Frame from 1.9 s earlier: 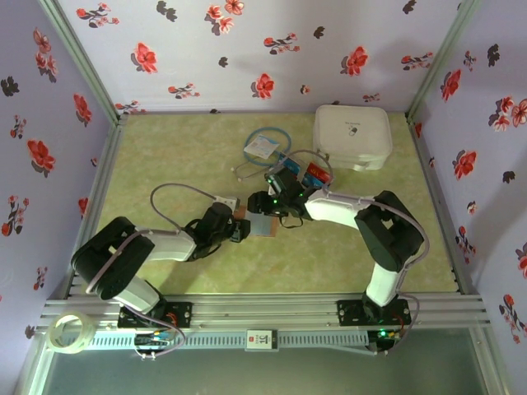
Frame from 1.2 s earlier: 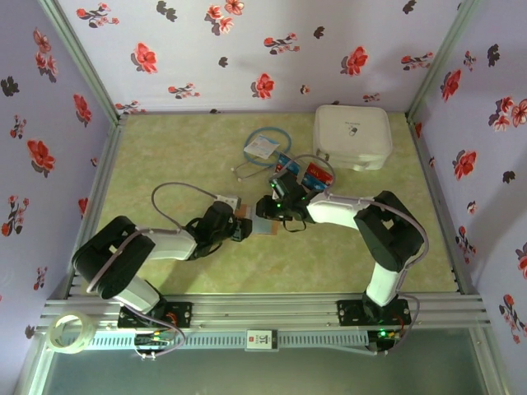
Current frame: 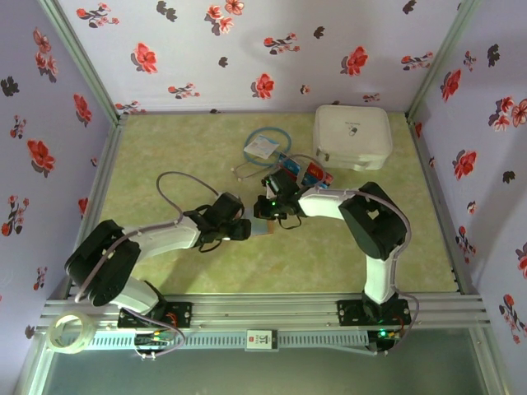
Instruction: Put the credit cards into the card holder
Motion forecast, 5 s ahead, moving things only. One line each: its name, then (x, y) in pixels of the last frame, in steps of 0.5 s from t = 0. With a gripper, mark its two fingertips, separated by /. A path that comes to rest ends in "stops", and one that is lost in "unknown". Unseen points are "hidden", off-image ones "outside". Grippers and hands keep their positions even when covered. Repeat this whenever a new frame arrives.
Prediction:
robot's left gripper: (229, 227)/(246, 228) (230, 227)/(248, 228) (231, 225)/(246, 226) (232, 224)/(245, 225) (231, 224)/(245, 225) (231, 223)/(246, 224) (222, 214)/(244, 216) (201, 215)/(225, 214) (196, 216)/(224, 213) (205, 217)/(233, 216) (209, 216)/(237, 215)
robot's right gripper: (256, 213)/(257, 213) (253, 214)/(254, 214) (249, 214)/(254, 214) (250, 199)/(262, 201) (253, 204)/(264, 207) (248, 209)/(257, 211) (238, 209)/(249, 212) (221, 210)/(232, 214) (233, 201)/(244, 204) (271, 205)/(284, 206) (283, 213)/(284, 213)

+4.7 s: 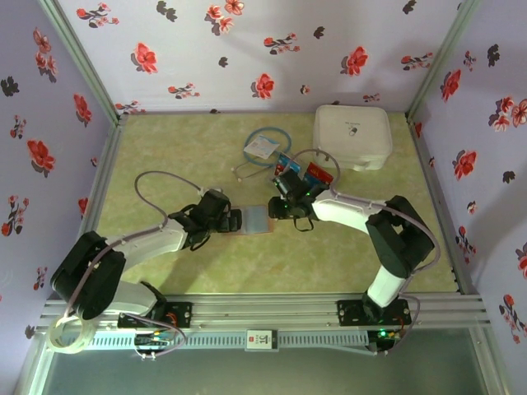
red VIP credit card: hidden hidden hidden (303, 200) (303, 200) (303, 200) (303, 200) (303, 199) (293, 201) (272, 206) (266, 205)
robot's left gripper: (207, 217)/(235, 216) (210, 216)/(238, 215) (214, 211)/(242, 210) (215, 211)/(243, 210) (216, 210)/(243, 209) (217, 211)/(244, 209) (218, 211)/(244, 210) (218, 211)/(245, 210) (217, 213)/(244, 212) (209, 217)/(237, 218) (207, 218)/(235, 220)
robot's right gripper: (274, 210)/(285, 209) (286, 214)/(286, 214) (293, 187)/(308, 186) (300, 190)/(312, 185) (303, 195)/(312, 191) (307, 194)/(310, 192) (307, 190)/(308, 189) (309, 181)/(309, 181) (293, 192)/(293, 192) (278, 204)/(278, 204) (271, 207)/(271, 207)

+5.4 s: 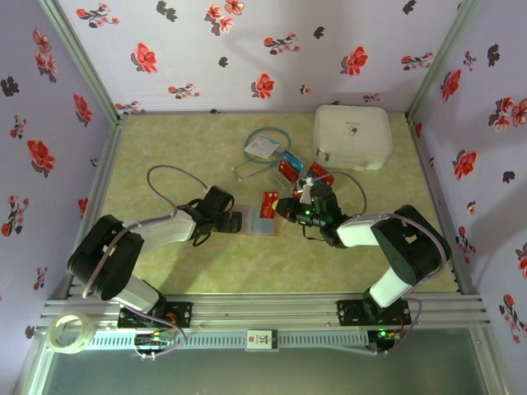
red VIP credit card: (269, 205) (265, 208) (261, 211) (258, 213) (257, 213) (255, 213) (256, 217) stops
robot's right gripper: (274, 205)/(274, 205) (267, 212)/(267, 212) (265, 214)/(265, 214) (263, 213)/(263, 214) (262, 214)/(262, 214) (260, 214)/(260, 214) (261, 217)/(261, 217) (261, 219)/(261, 219) (261, 221)/(261, 221) (259, 221)/(259, 221) (253, 217)/(259, 220)

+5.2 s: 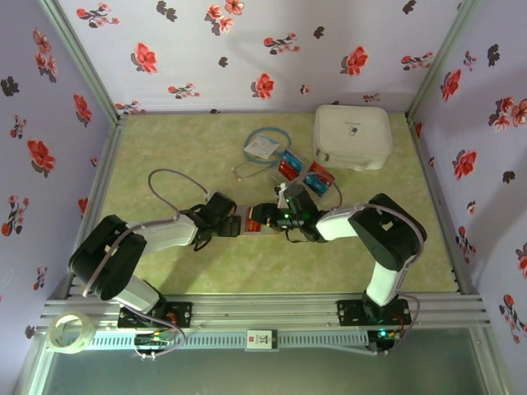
red VIP credit card: (254, 220) (254, 220) (254, 220) (253, 220) (249, 220) (244, 220) stops
robot's left gripper: (206, 221)/(234, 223) (199, 219)/(227, 219) (192, 220)/(220, 220) (194, 219)/(222, 219) stops
robot's right gripper: (252, 215)/(262, 219) (261, 209)/(269, 210) (266, 216)/(267, 216) (265, 217)/(266, 217) (259, 217)/(260, 217) (251, 218)/(253, 218) (248, 219)/(249, 219) (255, 210)/(256, 210) (252, 213)/(253, 213) (248, 214)/(249, 214) (245, 214)/(248, 214)

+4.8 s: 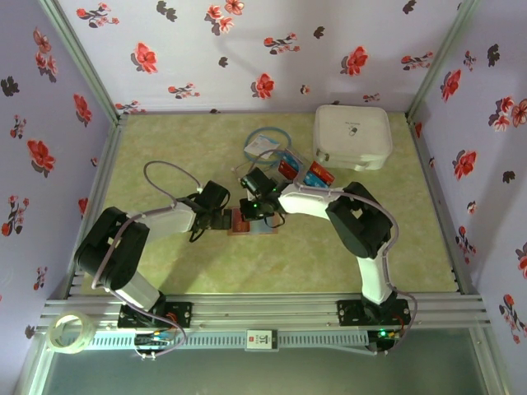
robot's left gripper: (196, 218)/(224, 219) (191, 216)/(219, 216) (194, 210)/(222, 208) (216, 214)/(243, 214) (222, 219)/(249, 219) (224, 219)/(251, 220) stops
robot's right gripper: (245, 215)/(246, 215) (246, 194)/(259, 193) (263, 190)/(276, 189) (267, 202)/(267, 202) (266, 207)/(267, 207) (265, 209)/(265, 209) (262, 210)/(262, 210) (261, 210)/(262, 210) (259, 204)/(266, 204) (262, 209)/(270, 210) (258, 208)/(266, 210)

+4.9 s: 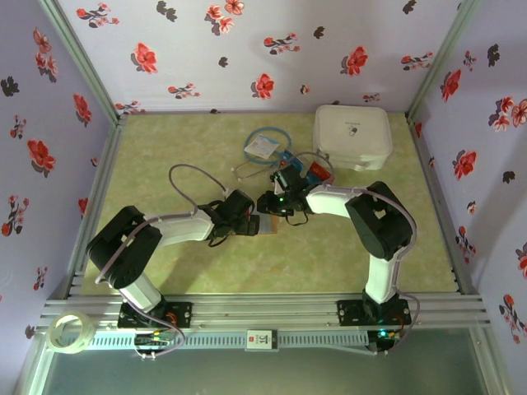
robot's left gripper: (225, 220)/(253, 223) (225, 220)/(253, 223) (224, 219)/(251, 221) (223, 216)/(251, 219) (223, 216)/(251, 220) (223, 217)/(251, 220) (220, 223)/(247, 226) (220, 223)/(247, 226) (219, 223)/(247, 226) (217, 217)/(245, 220) (189, 213)/(218, 210)
robot's right gripper: (259, 208)/(267, 210) (255, 207)/(261, 209) (257, 208)/(263, 210) (267, 211)/(268, 211) (264, 214)/(264, 214) (260, 216)/(260, 216) (259, 215)/(260, 215) (259, 211)/(267, 213) (257, 213)/(264, 215) (247, 211)/(254, 212) (229, 212)/(236, 214)

